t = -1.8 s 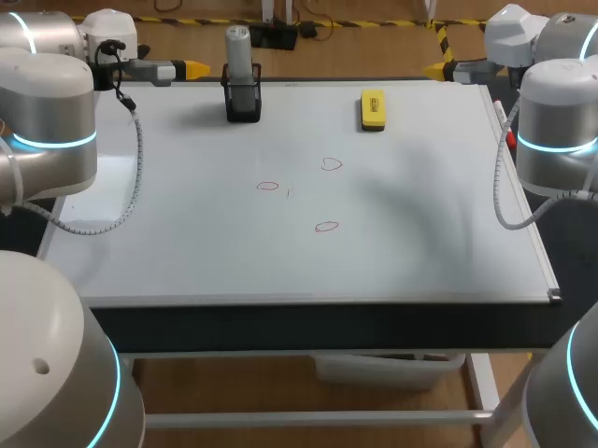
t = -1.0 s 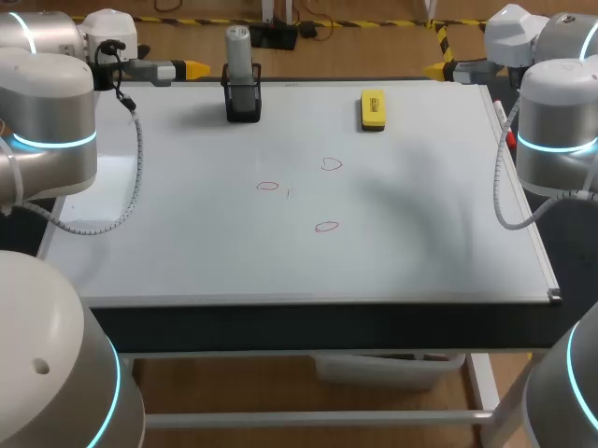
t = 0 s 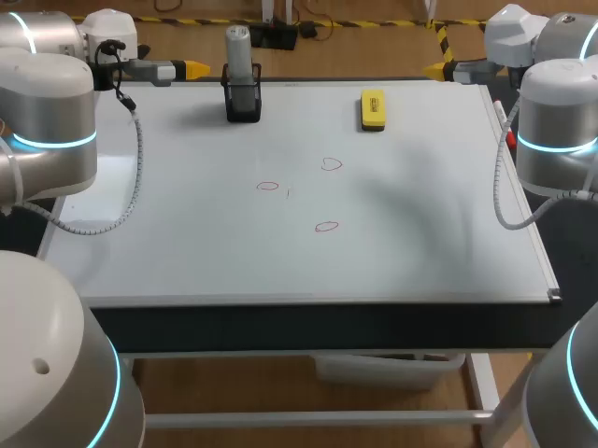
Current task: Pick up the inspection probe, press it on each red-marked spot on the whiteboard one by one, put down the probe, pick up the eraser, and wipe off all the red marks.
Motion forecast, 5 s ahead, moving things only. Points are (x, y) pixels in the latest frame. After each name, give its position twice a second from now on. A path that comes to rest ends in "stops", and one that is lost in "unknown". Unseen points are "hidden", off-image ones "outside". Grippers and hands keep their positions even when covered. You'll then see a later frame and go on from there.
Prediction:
grey inspection probe: (241, 70) (241, 70) (241, 70) (241, 70) (241, 70) (241, 70) (241, 70) (241, 70) (241, 68) (241, 62) (240, 51)
robot's left gripper: (176, 58) (193, 63) (212, 57) (231, 50) (242, 45) (250, 48) (253, 47) (254, 47) (252, 46) (253, 42) (251, 31)

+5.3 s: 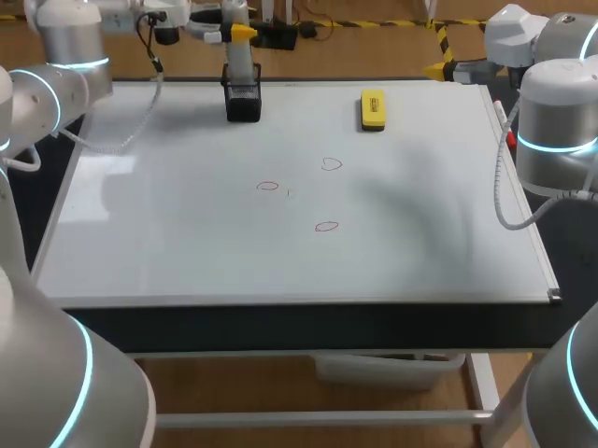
grey inspection probe: (238, 40) (221, 37) (205, 34) (178, 52) (170, 71) stops
robot's left gripper: (250, 19) (243, 6) (214, 10) (188, 30) (180, 48) stops
robot's right gripper: (453, 50) (453, 50) (453, 50) (453, 50) (453, 50) (449, 50) (427, 44) (403, 45) (387, 61) (384, 63) (378, 66)

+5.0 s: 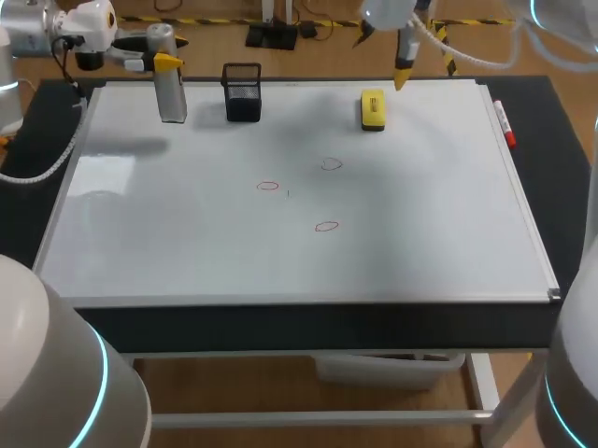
yellow whiteboard eraser: (373, 110) (373, 110) (373, 110) (373, 110) (373, 110) (373, 110) (374, 108) (383, 105) (404, 103) (430, 119) (452, 139)
robot's right gripper: (378, 66) (372, 88) (373, 97) (376, 106) (378, 107) (375, 106) (376, 110) (376, 99) (403, 101) (434, 121) (455, 142)

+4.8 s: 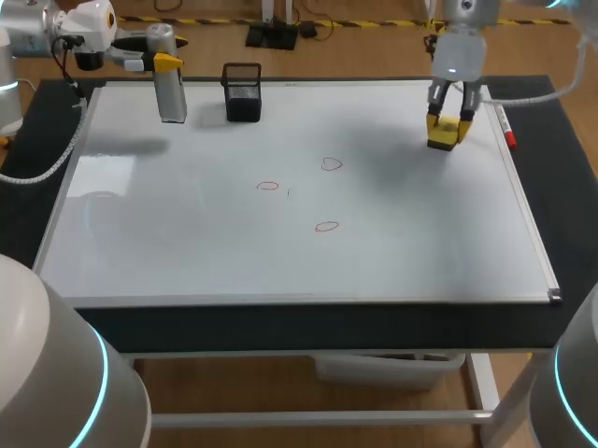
grey inspection probe: (167, 73) (167, 73) (167, 73) (167, 73) (173, 76) (202, 91) (230, 106) (252, 120) (259, 133) (262, 138) (262, 139)
yellow whiteboard eraser: (446, 133) (461, 148) (463, 151) (464, 153) stops
robot's left gripper: (178, 50) (178, 50) (178, 50) (178, 50) (178, 50) (208, 58) (247, 79) (266, 98) (275, 113) (276, 117) (275, 119)
robot's right gripper: (448, 134) (463, 150) (467, 153) stops

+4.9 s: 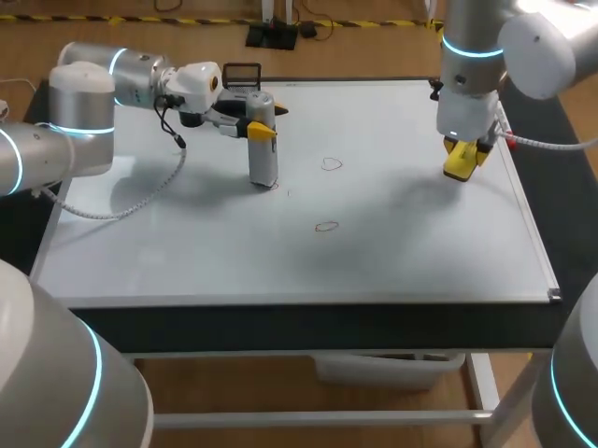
grey inspection probe: (263, 139) (262, 141) (261, 142) (258, 136) (245, 126) (191, 99) (156, 84) (150, 88) (144, 91) stops
yellow whiteboard eraser: (465, 157) (465, 157) (465, 157) (465, 157) (465, 157) (465, 157) (455, 156) (429, 153) (403, 150) (358, 152) (300, 159)
robot's left gripper: (275, 119) (275, 121) (274, 123) (273, 125) (262, 103) (196, 66) (158, 62) (151, 68) stops
robot's right gripper: (467, 156) (467, 156) (467, 156) (467, 156) (467, 156) (467, 156) (467, 156) (465, 155) (421, 144) (358, 148) (304, 158)

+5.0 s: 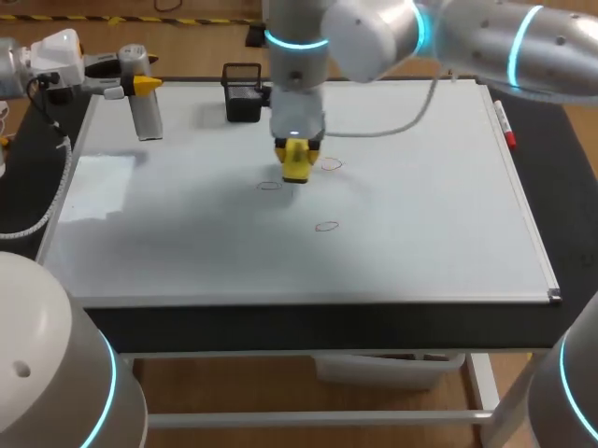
yellow whiteboard eraser: (296, 160) (264, 165) (255, 170) (260, 177) (264, 180) (269, 179) (283, 176) (296, 167) (349, 144) (405, 145) (453, 149)
robot's right gripper: (300, 158) (264, 164) (257, 170) (262, 177) (266, 180) (272, 179) (286, 177) (297, 166) (351, 143) (408, 140) (460, 151)

